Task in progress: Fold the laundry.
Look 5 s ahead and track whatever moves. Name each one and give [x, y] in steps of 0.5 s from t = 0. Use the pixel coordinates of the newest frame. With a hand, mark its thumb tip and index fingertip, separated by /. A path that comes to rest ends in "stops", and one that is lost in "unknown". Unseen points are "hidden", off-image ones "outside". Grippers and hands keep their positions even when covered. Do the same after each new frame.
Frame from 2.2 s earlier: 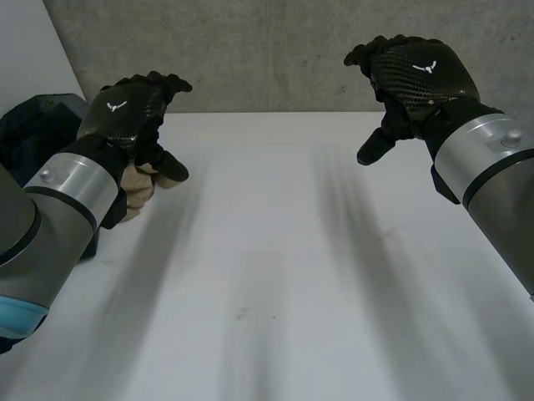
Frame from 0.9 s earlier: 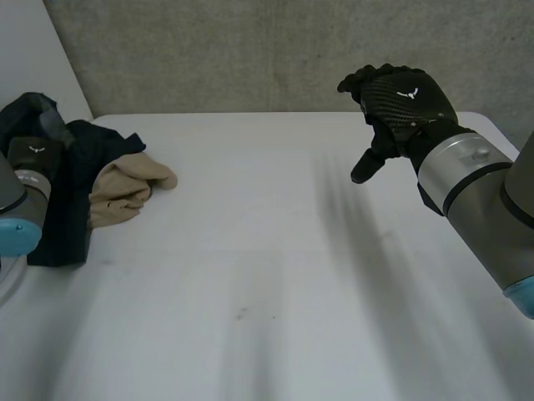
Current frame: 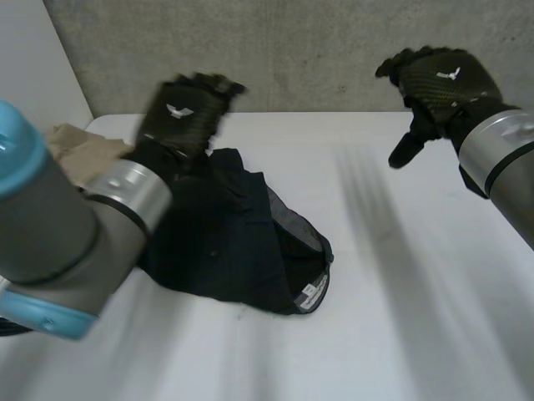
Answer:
dark navy shorts: [213, 236] [213, 236] [208, 227] [204, 223] [236, 164] [275, 119] [305, 155] [286, 88] [280, 228] [282, 288] [282, 288]
left robot hand: [209, 180]/[244, 89] [101, 217]/[115, 149] [115, 178]/[127, 142] [129, 155]/[141, 138] [114, 100]/[128, 84] [118, 57]/[134, 40] [204, 89]/[215, 73] [195, 93]/[205, 76] [206, 287]/[216, 261] [207, 294]/[229, 242] [216, 214]/[237, 171]
right robot hand: [393, 165]/[377, 74] [305, 227]/[278, 151] [284, 211]/[256, 156] [254, 218]/[236, 167] outside outside [388, 71]/[377, 47] [398, 81]/[385, 61] [388, 265]/[371, 241] [410, 307]/[394, 275] [408, 307]/[390, 274]

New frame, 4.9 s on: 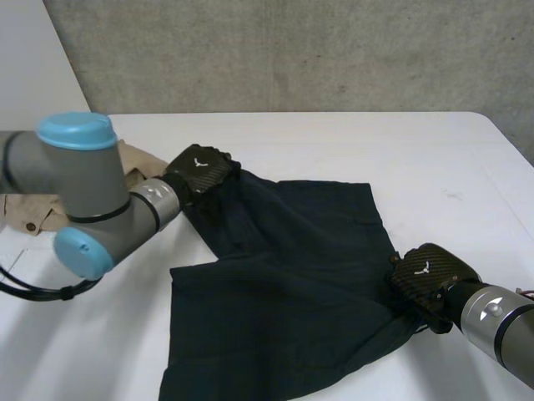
dark navy shorts: [282, 288] [281, 288] [280, 287] [277, 285] [275, 282] [276, 267] [283, 273] [306, 299] [307, 254] [303, 237] [300, 238]
left robot hand: [217, 216]/[239, 170] [213, 210]/[229, 177] [209, 205]/[219, 184] [174, 231]/[187, 200] [148, 235]/[168, 155] [181, 366]/[199, 288] [184, 358]/[198, 327] [175, 337]/[185, 312] [204, 217]/[213, 196] [205, 189]/[216, 158] [195, 194]/[207, 142]
right robot hand: [409, 307]/[390, 274] [407, 306]/[388, 276] [405, 305]/[386, 277] [403, 301]/[385, 272] [396, 280]/[380, 255] [405, 267]/[391, 246] [416, 286]/[402, 265] [437, 334]/[422, 312] [409, 230]/[395, 211] [397, 186]/[383, 149] [407, 191]/[389, 127]

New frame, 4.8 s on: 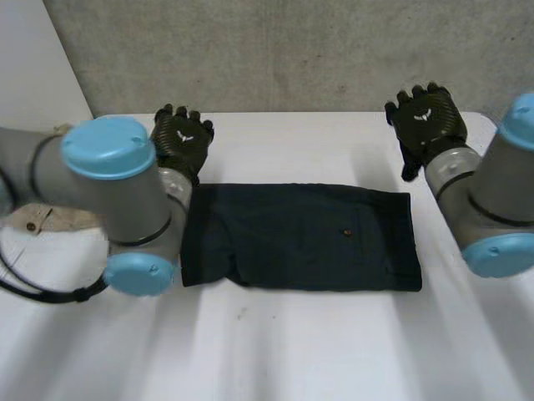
dark navy shorts: [300, 238] [299, 238] [298, 237] [296, 236] [338, 248] [355, 255] [344, 255] [343, 258] [341, 263] [340, 262] [337, 259]
left robot hand: [197, 184]/[210, 129] [191, 209]/[203, 162] [185, 234]/[196, 194] [179, 259]/[189, 226] [188, 240]/[201, 179] [217, 213]/[232, 130] [278, 218]/[294, 137] [303, 266]/[318, 212] [285, 253]/[301, 196] [280, 231]/[303, 137] [266, 244]/[290, 147]
right robot hand: [407, 177]/[390, 109] [406, 211]/[389, 155] [405, 246]/[389, 200] [404, 280]/[388, 246] [397, 249]/[373, 210] [384, 223]/[350, 173] [378, 233]/[344, 170] [384, 270]/[359, 208] [402, 256]/[385, 188] [432, 229]/[428, 158] [412, 259]/[403, 215]

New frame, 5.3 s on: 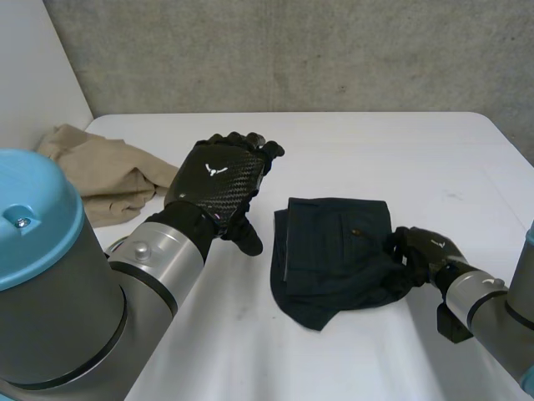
dark navy shorts: [335, 257] [331, 235] [397, 187] [493, 165] [498, 167] [503, 169] [505, 171] [508, 173] stops
tan shorts: [90, 182] [90, 182] [90, 182] [90, 182] [90, 182] [90, 182] [90, 182] [90, 182] [90, 182] [118, 177] [273, 254]
left robot hand: [257, 251]/[282, 152] [255, 246]/[278, 148] [251, 234]/[271, 139] [251, 240]/[272, 148] [252, 243]/[273, 151] [243, 241]/[263, 150] [196, 217]/[207, 133] [149, 193]/[152, 117] [100, 193]/[106, 130] [124, 168]/[132, 140] [239, 243]/[266, 170]
right robot hand: [400, 277]/[388, 249] [379, 229]/[365, 204] [390, 177]/[380, 159] outside outside outside outside [409, 216]/[376, 138] [389, 263]/[352, 184] [392, 268]/[358, 188] [413, 254]/[383, 173]

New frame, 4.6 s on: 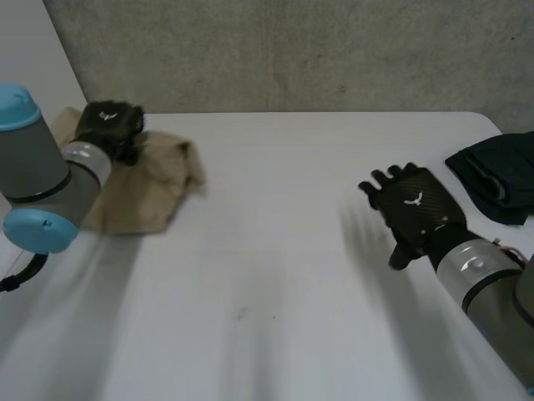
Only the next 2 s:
tan shorts: [125, 175] [310, 274] [290, 261] [270, 249] [250, 236]
left robot hand: [132, 160]/[140, 140] [266, 263]/[297, 177] [238, 219]/[259, 154] [209, 176]/[221, 131] [180, 132]/[184, 109]
right robot hand: [395, 266]/[361, 185] [417, 251]/[388, 170] [394, 277]/[363, 201] [372, 302]/[337, 231] [349, 327]/[312, 261]

